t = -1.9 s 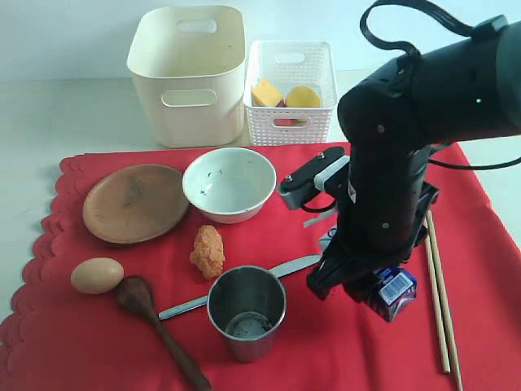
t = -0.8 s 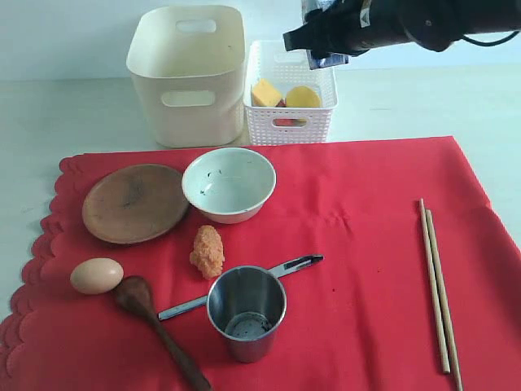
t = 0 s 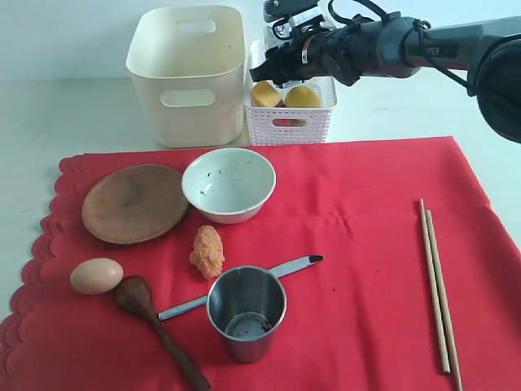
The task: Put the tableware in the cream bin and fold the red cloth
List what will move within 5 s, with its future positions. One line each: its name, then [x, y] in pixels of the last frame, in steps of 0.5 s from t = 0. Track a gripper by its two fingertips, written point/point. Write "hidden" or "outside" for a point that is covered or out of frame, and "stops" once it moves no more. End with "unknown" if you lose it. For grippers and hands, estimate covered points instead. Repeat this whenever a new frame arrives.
blue and white milk carton: [281, 65] [282, 79] stops
black robot gripper: [273, 81]/[300, 75] [265, 70]/[311, 60] [297, 53]/[340, 34] [309, 45]/[354, 17] [242, 71]/[290, 36] [173, 122]/[220, 81] [117, 202]/[161, 158] [91, 251]/[132, 207] [85, 279]/[124, 237] [79, 308]/[116, 267] [83, 310]/[111, 275]

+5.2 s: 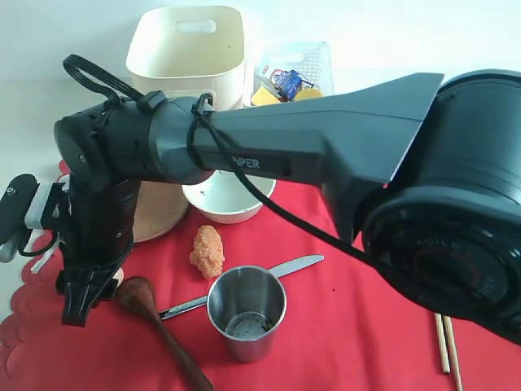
brown egg: [99, 275] hidden hidden hidden [230, 13] [303, 10] [306, 60] [293, 96] [283, 117] stops
black robot gripper: [86, 308]/[109, 277] [91, 308]/[111, 282] [129, 212]/[149, 190] [166, 116]/[187, 99] [215, 34]/[237, 21] [289, 20]/[315, 10] [293, 69]/[321, 59] [282, 100]/[310, 91] [275, 92]/[321, 76] [281, 75]/[329, 59] [276, 70]/[326, 55]

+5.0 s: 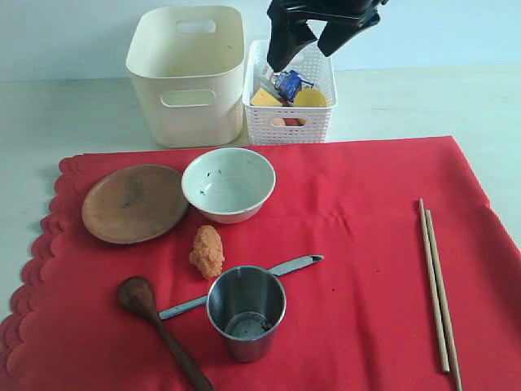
orange fried chicken piece: [208, 252] [208, 252] [208, 252] [208, 252] [208, 252] [208, 252] [208, 252] [208, 252] [210, 253] [200, 242] [215, 176]
black robot gripper: [276, 70]/[326, 55] [194, 103]/[247, 76] [182, 195]/[235, 152] [186, 221]/[240, 180] [181, 245]/[237, 206] [173, 265]/[230, 228] [180, 277]/[235, 242] [187, 286]/[236, 254] [196, 277]/[225, 257] [183, 262]/[212, 246] [198, 195]/[226, 180]

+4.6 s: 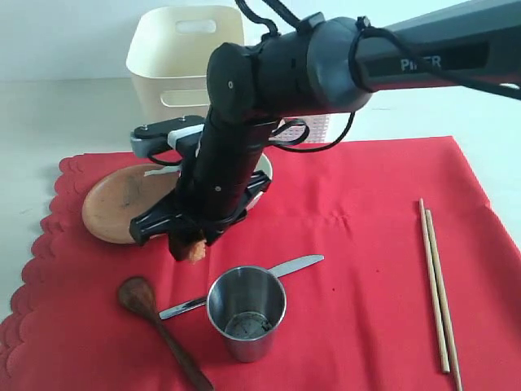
orange fried chicken piece: [197, 239] [220, 160] [248, 84] [295, 28] [306, 25] [298, 56] [298, 70] [290, 89] [282, 105] stops
black robot gripper: [179, 259]/[209, 243] [203, 178]/[230, 165] [232, 101]/[258, 90] [281, 39]/[306, 34] [296, 41]/[319, 37] [289, 81]/[312, 77] [287, 94]/[310, 89] [283, 101]/[310, 96] [290, 83]/[330, 72] [301, 93]/[345, 80] [333, 103]/[381, 87]

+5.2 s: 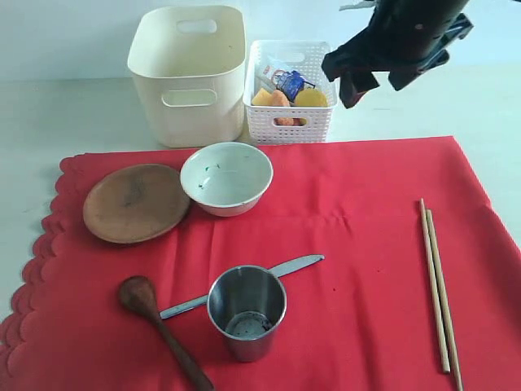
pair of wooden chopsticks: [439, 293] [439, 293] [439, 293] [439, 293] [439, 293] [439, 293] [439, 293] [439, 293] [439, 293] [448, 288] [449, 286]
black robot gripper: [348, 107]/[397, 89] [409, 122]/[466, 99] [413, 156]/[465, 136] [410, 215]/[462, 191] [418, 240]/[467, 217] [425, 248]/[477, 234] [422, 270]/[473, 259] [419, 288]/[469, 279] [423, 285]/[464, 279] [432, 281]/[456, 276] [429, 278]/[453, 274]

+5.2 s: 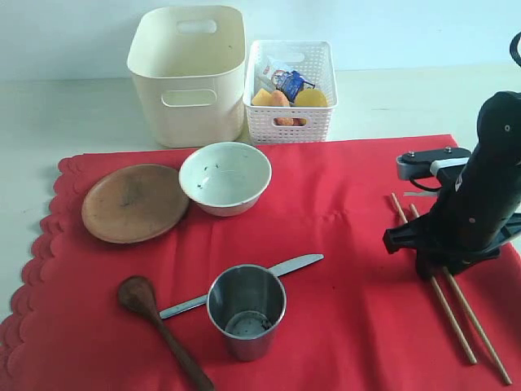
pair of wooden chopsticks: [446, 286] [441, 282] [441, 282] [441, 282] [443, 281] [443, 267] [420, 201] [326, 68] [187, 0] [163, 9] [179, 47]
black robot gripper: [424, 278]/[453, 273] [416, 261]/[443, 257] [414, 261]/[449, 256] [417, 267]/[448, 261] [423, 264]/[441, 260] [425, 251]/[440, 247] [405, 185]/[421, 183] [348, 66]/[363, 64] outside [151, 21]/[165, 10] [163, 44]/[176, 36]

